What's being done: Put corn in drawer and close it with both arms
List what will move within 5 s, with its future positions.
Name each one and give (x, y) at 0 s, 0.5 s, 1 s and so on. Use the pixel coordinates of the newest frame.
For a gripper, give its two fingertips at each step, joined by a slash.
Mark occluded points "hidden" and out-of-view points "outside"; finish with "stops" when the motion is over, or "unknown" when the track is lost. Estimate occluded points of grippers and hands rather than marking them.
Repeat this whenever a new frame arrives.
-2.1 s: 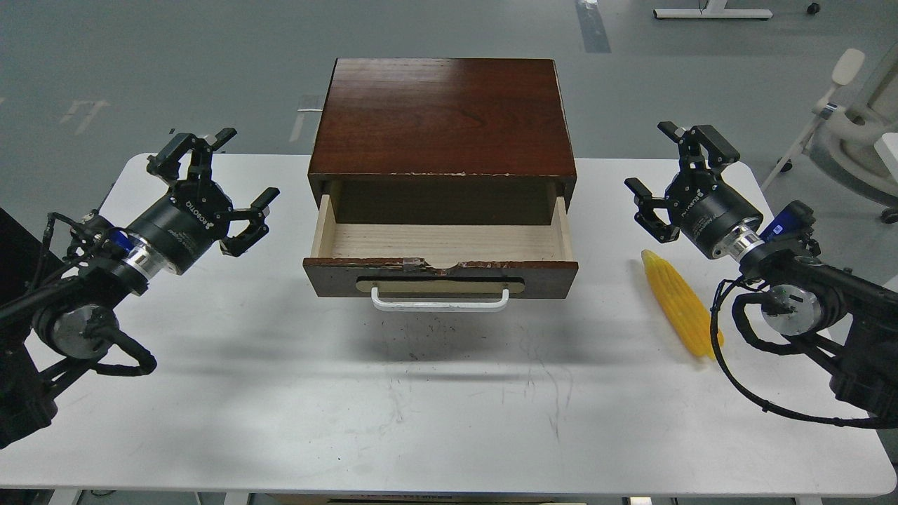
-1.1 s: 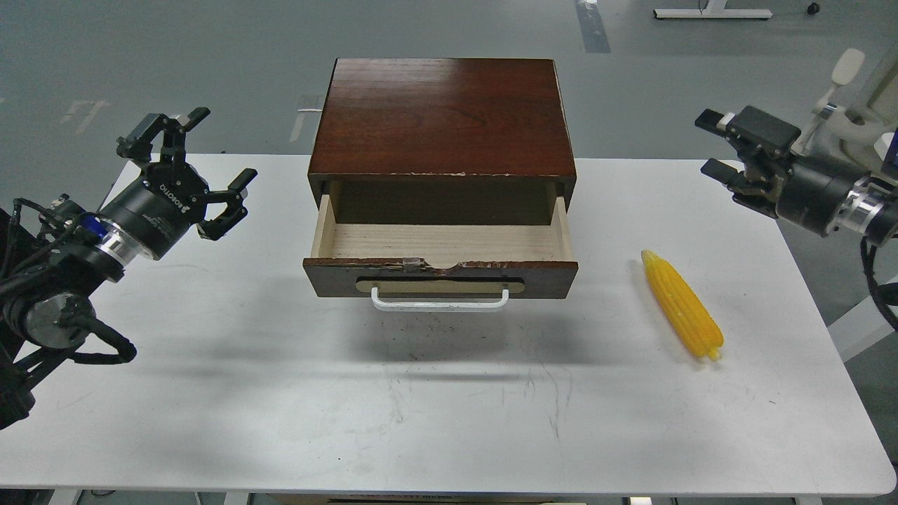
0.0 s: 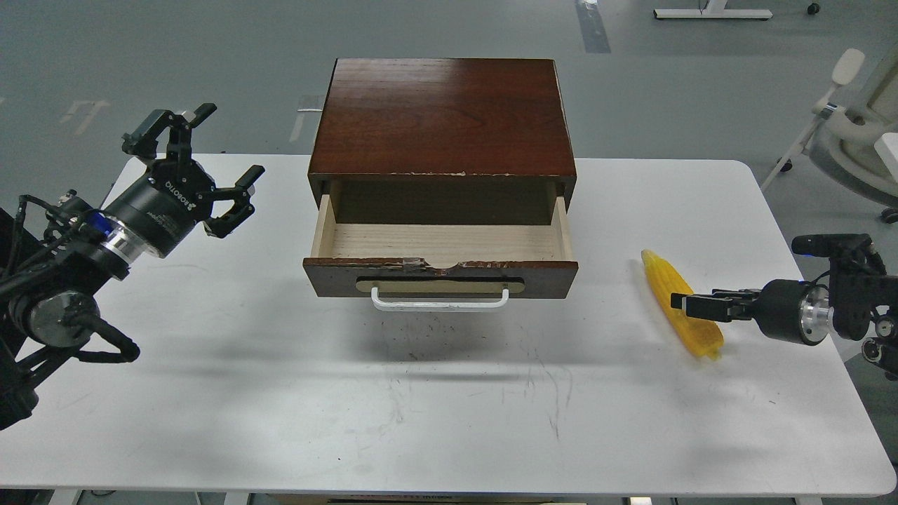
yellow corn cob: (682, 304) (683, 300) (677, 120) (492, 113) (434, 188) (441, 221) (449, 236) (453, 242) stops
robot's left gripper: (203, 102)/(252, 158) (203, 101)/(252, 157) (202, 97)/(252, 153) (196, 91)/(246, 149) (195, 92)/(245, 149) (195, 92)/(244, 150) (194, 92)/(243, 149) (196, 92)/(246, 150) (206, 97)/(255, 154) (211, 105)/(259, 162) (208, 62)/(242, 125)
robot's right gripper: (671, 301)/(704, 299) (683, 302)/(685, 302) (693, 114)/(695, 113) (483, 130)/(485, 127) (455, 201)/(456, 198) (462, 241)/(467, 214) (463, 257)/(471, 210) (429, 138)/(464, 89) (613, 9)/(630, 51) (686, 112)/(657, 165) (682, 143)/(652, 193)

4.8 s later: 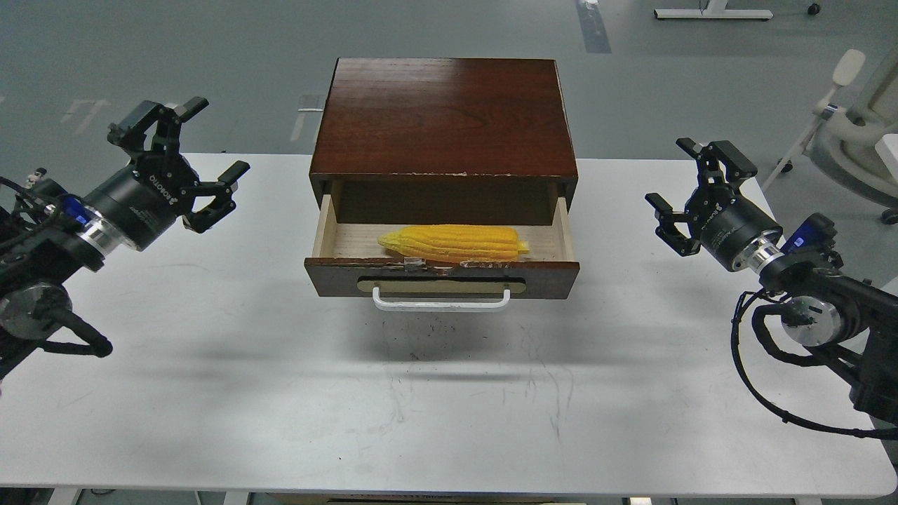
yellow corn cob: (452, 244) (452, 244) (452, 244) (452, 244) (452, 244) (452, 244) (450, 230) (450, 198) hidden hidden hidden
wooden drawer with white handle: (441, 248) (441, 248) (441, 248) (441, 248) (441, 248) (441, 248) (438, 237) (437, 221) (438, 205) (440, 195) (441, 187)
robot's left gripper: (195, 97)/(239, 155) (344, 79)/(340, 116) (495, 301)/(488, 293) (467, 388)/(467, 388) (440, 328)/(440, 328) (434, 311)/(434, 311) (427, 290)/(427, 290) (422, 265)/(422, 265) (415, 244)/(415, 244) (418, 233)/(418, 233) (410, 225)/(410, 225)
robot's right gripper: (682, 142)/(651, 192) (687, 145)/(657, 195) (691, 157)/(662, 206) (692, 165)/(665, 214) (691, 170)/(665, 218) (692, 171)/(666, 219) (693, 176)/(667, 224) (694, 180)/(668, 228) (698, 185)/(672, 232) (700, 189)/(674, 236) (701, 195)/(675, 242)

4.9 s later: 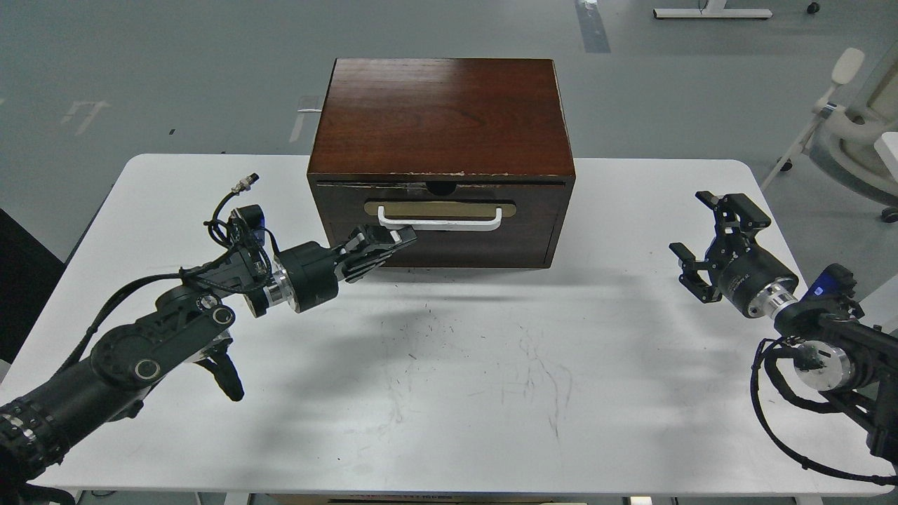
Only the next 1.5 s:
robot's left gripper: (412, 225)/(412, 225) (409, 221)/(409, 221) (412, 239)/(409, 251) (240, 91)/(285, 152)

